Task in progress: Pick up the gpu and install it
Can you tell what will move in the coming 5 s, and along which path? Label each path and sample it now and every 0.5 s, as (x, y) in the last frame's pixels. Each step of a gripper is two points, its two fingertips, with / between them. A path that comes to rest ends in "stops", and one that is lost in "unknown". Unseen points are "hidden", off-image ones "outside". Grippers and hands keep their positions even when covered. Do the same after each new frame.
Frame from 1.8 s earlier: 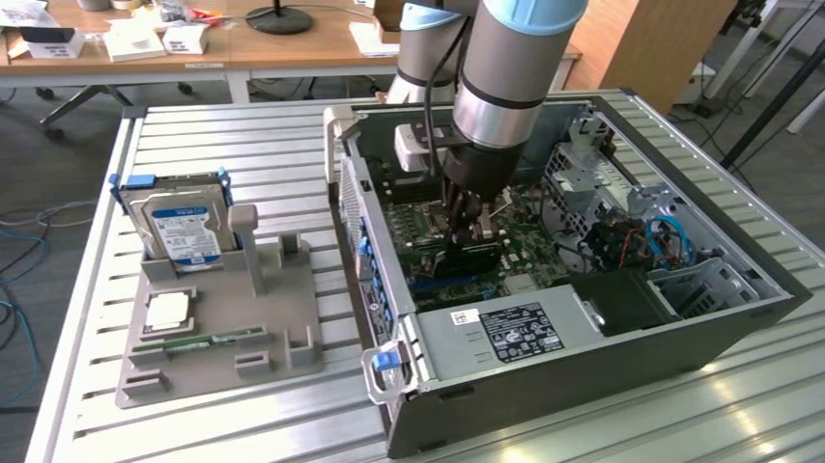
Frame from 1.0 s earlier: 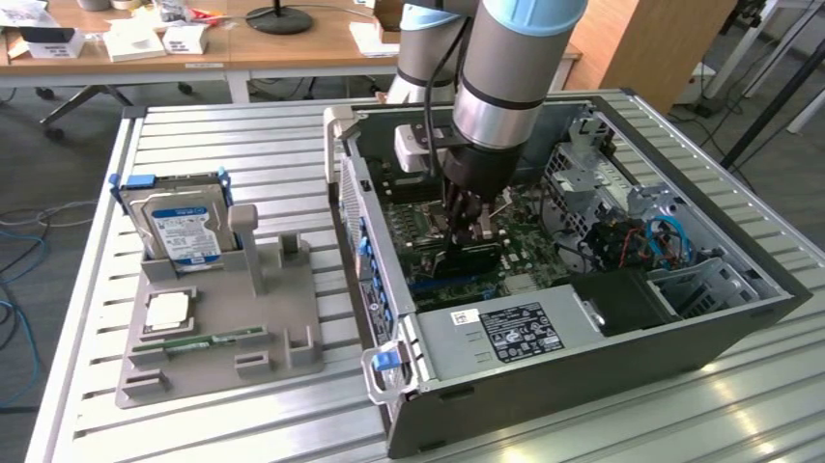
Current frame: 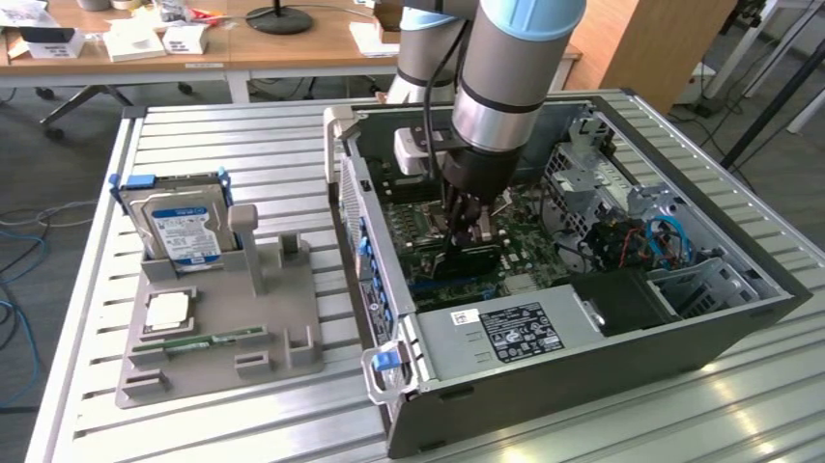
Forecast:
gripper: (451, 251)/(451, 251) (451, 251)/(451, 251) (451, 252)/(451, 252) (450, 252)/(450, 252) (450, 252)/(450, 252) (450, 252)/(450, 252) (452, 246)/(452, 246) (454, 238)/(454, 239) (456, 230)/(456, 230) (458, 222)/(458, 222) (460, 217)/(460, 217)

